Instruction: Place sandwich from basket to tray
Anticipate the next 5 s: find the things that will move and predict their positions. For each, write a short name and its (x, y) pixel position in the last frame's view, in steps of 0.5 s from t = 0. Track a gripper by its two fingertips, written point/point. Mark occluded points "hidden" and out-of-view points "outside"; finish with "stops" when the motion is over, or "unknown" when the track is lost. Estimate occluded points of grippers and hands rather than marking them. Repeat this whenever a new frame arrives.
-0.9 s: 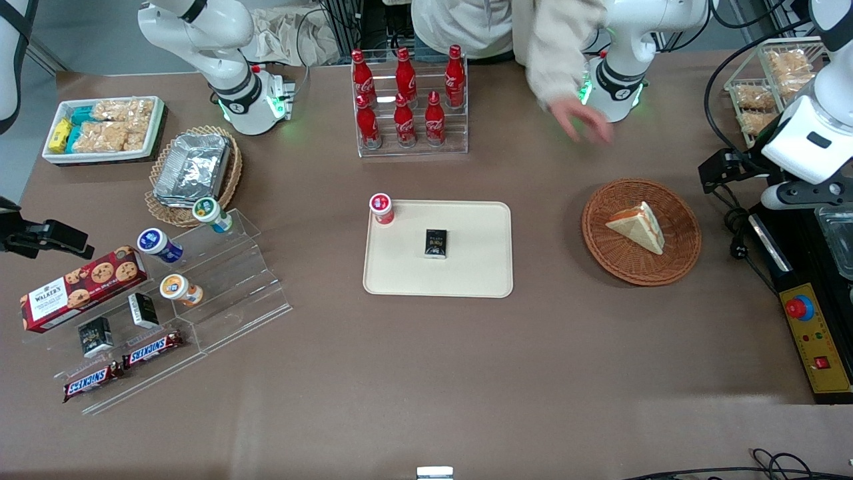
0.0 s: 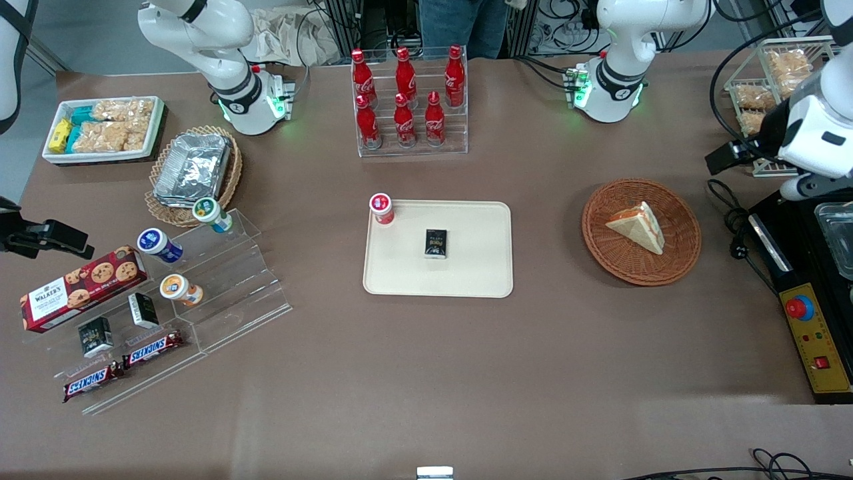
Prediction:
wrapped triangular sandwich: (640, 227) (640, 227) (640, 227) (640, 227) (640, 227) (640, 227) (640, 227) (652, 223) (608, 229) (547, 239) (487, 249)
gripper: (712, 172)/(765, 156) (689, 151)/(728, 127) (677, 162)/(709, 138) (652, 194)/(676, 169) (628, 221)/(646, 194) (626, 225)/(643, 199) (626, 226)/(641, 205) (639, 215)/(647, 206) (604, 198)/(612, 195) (503, 202)/(511, 202) (484, 225)/(491, 226)

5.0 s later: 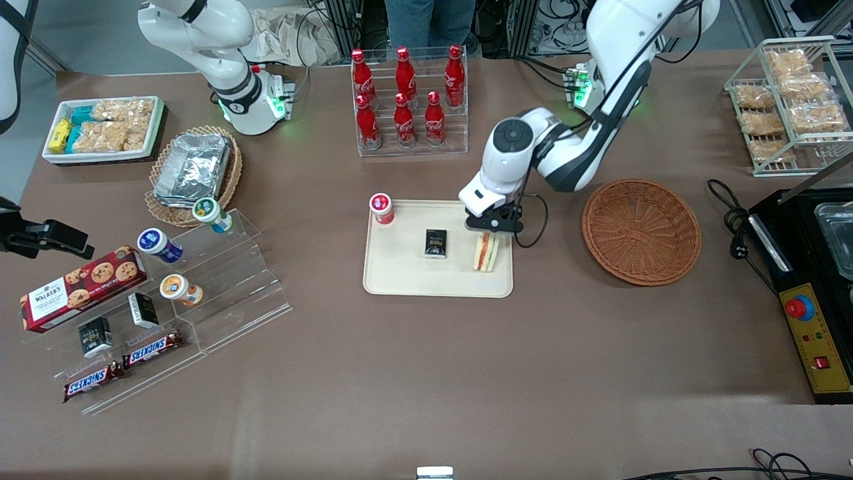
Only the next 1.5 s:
gripper: (483, 225)/(491, 226) (487, 232)/(495, 233) (481, 238)/(513, 238) (509, 223)/(554, 217)

